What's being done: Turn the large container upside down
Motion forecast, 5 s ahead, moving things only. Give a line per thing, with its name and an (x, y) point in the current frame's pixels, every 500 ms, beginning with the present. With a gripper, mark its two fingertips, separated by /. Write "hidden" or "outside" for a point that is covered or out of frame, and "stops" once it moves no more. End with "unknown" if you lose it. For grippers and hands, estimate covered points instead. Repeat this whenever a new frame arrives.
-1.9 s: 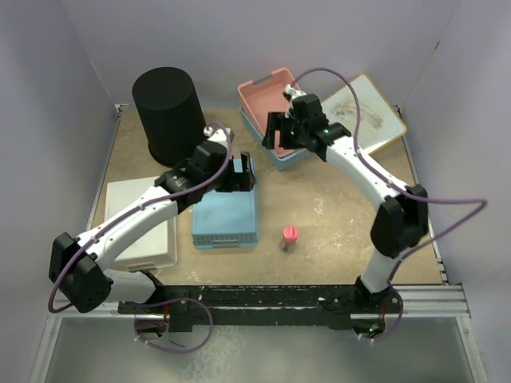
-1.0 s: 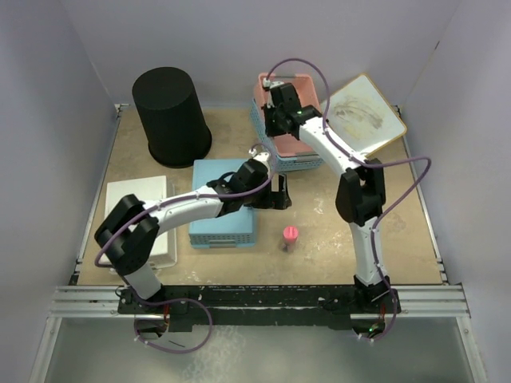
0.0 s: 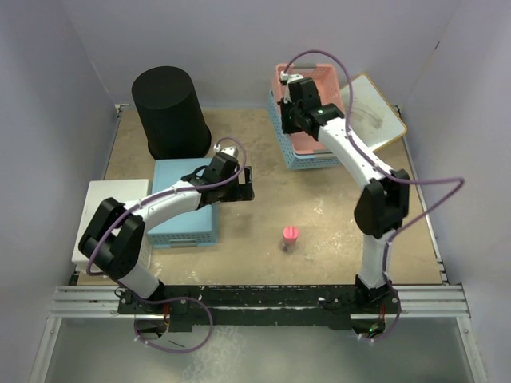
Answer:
blue perforated basket: (307, 127) (299, 132) (291, 136) (275, 142) (259, 149) (248, 153) stops
pink perforated basket: (311, 109) (300, 117) (297, 125) (320, 141) (342, 156) (364, 175) (342, 190) (317, 203) (320, 202) (327, 204) (334, 205)
robot's left gripper: (226, 196)/(252, 194) (223, 192)/(250, 191) (224, 193)/(251, 191) (229, 192)/(255, 190) (231, 191)/(257, 189) (236, 181)/(262, 180) (238, 181)/(263, 180) (239, 182)/(264, 181) (239, 184)/(265, 183) (242, 185)/(267, 185) (247, 187)/(272, 187)
robot's right gripper: (284, 127)/(284, 127) (267, 135)/(272, 134) (260, 121)/(267, 119) (268, 107)/(268, 107) (294, 95)/(295, 95) (351, 168)/(352, 168) (326, 187)/(326, 187) (320, 184)/(320, 184) (326, 186)/(326, 186) (341, 183)/(349, 191) (352, 185)/(367, 195)

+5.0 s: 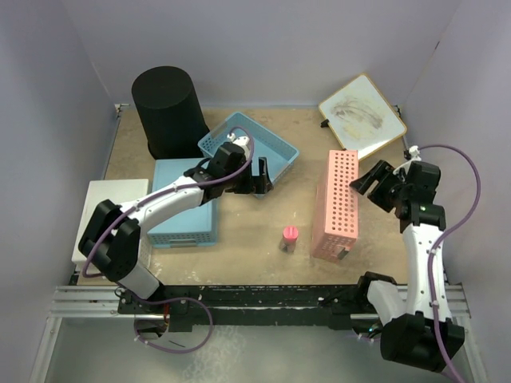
blue perforated basket: (248, 153) (248, 153) (248, 153) (248, 153) (248, 153) (248, 153) (255, 152) (238, 156) (236, 163) (254, 162) (255, 161)
pink perforated basket: (335, 205) (347, 215) (352, 219) (358, 220) (369, 222) (369, 222) (369, 222) (369, 222) (369, 222) (372, 225) (373, 226)
robot's left gripper: (247, 187)/(272, 187) (252, 187)/(277, 188) (249, 184)/(275, 186) (220, 167)/(250, 166) (201, 167)/(232, 166) (172, 178)/(204, 170) (172, 181)/(204, 176) (166, 168)/(199, 162) (165, 168)/(199, 162) (169, 169)/(203, 164) (171, 169)/(205, 165)
robot's right gripper: (353, 185)/(369, 195) (379, 200)/(397, 214) (371, 183)/(389, 194) (299, 197)/(316, 200) (303, 178)/(324, 180) (239, 186)/(255, 177) (246, 173)/(246, 173) (245, 162)/(245, 162) (242, 167)/(242, 168) (277, 164)/(276, 169) (280, 150)/(292, 164)

